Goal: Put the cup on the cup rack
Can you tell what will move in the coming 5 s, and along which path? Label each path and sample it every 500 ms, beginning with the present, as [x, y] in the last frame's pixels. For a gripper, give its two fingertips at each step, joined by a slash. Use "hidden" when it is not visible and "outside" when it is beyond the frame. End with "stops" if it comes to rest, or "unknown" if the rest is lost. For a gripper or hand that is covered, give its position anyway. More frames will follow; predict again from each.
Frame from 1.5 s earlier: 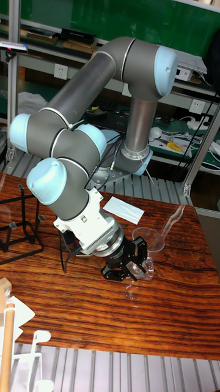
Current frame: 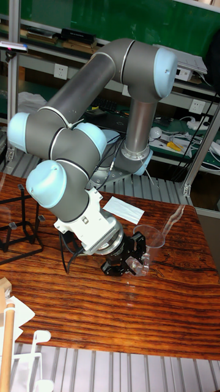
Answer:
clear plastic cup with handle: [143, 251] [145, 252] [145, 252] [144, 253] [144, 253] [144, 253] [143, 252] [144, 251] [145, 251] [145, 251] [148, 252]
black two-finger gripper: [135, 275]/[143, 267] [138, 276]/[147, 268] [139, 278]/[148, 270] [137, 280]/[146, 271] [136, 281]/[146, 273] [137, 282]/[146, 273] [135, 278]/[144, 270] [136, 278]/[145, 270] [137, 280]/[146, 271] [138, 282]/[147, 272] [139, 283]/[149, 272]

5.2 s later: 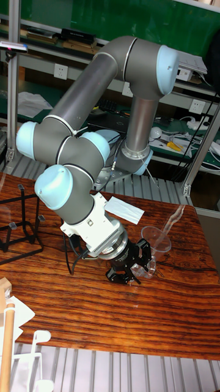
clear plastic cup with handle: [149, 252] [155, 253] [159, 247] [162, 241] [160, 238] [148, 241] [130, 242] [108, 241] [95, 240] [79, 239] [69, 236]
black two-finger gripper: [140, 284]/[149, 272] [145, 279]/[151, 272] [148, 271]/[153, 266] [150, 263]/[155, 258] [147, 259]/[152, 254] [135, 262]/[141, 256] [119, 260]/[125, 255] [99, 257]/[105, 252] [87, 255]/[93, 251] [72, 253]/[78, 249] [63, 249]/[69, 245]

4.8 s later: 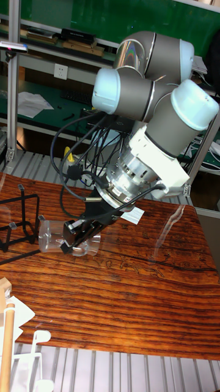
clear plastic cup with handle: [70, 238] [68, 232] [66, 226] [64, 220] [62, 215] [60, 209] [57, 205] [55, 204] [51, 203] [46, 202] [42, 201]
black two-finger gripper: [63, 251]/[69, 247] [63, 245]/[69, 241] [64, 238]/[68, 236] [64, 232]/[68, 230] [64, 226]/[67, 224] [63, 220]/[67, 219] [62, 216]/[66, 215] [61, 215]/[65, 215] [60, 215]/[64, 214] [59, 215]/[62, 214] [56, 214]/[59, 214]

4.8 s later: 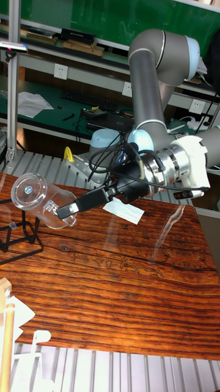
clear plastic cup with handle: [44, 201] [38, 202] [34, 204] [34, 203] [34, 203] [34, 203] [35, 203] [35, 200] [34, 197] [33, 193] [35, 190]
black two-finger gripper: [58, 214]/[62, 214] [52, 215]/[55, 214] [47, 215]/[50, 214] [47, 214]/[50, 213] [46, 214]/[50, 213] [47, 213]/[50, 213] [48, 214]/[51, 213] [47, 211]/[50, 211] [46, 208]/[50, 207] [45, 204]/[49, 204] [46, 200]/[49, 200]

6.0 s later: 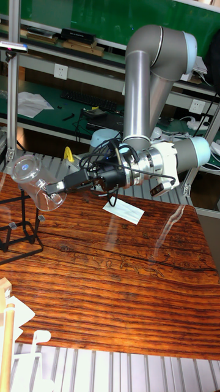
clear plastic cup with handle: [38, 183] [39, 188] [38, 194] [34, 204] [30, 214] [30, 220] [32, 225] [36, 230] [38, 232] stops
black two-finger gripper: [47, 190]/[51, 193] [49, 193]/[52, 197] [47, 200]/[50, 203] [42, 211]/[46, 213] [37, 222]/[41, 224] [36, 230]/[40, 231] [37, 235]/[41, 236] [41, 240]/[45, 241] [45, 241]/[49, 241] [52, 237]/[57, 237] [55, 235]/[61, 235]

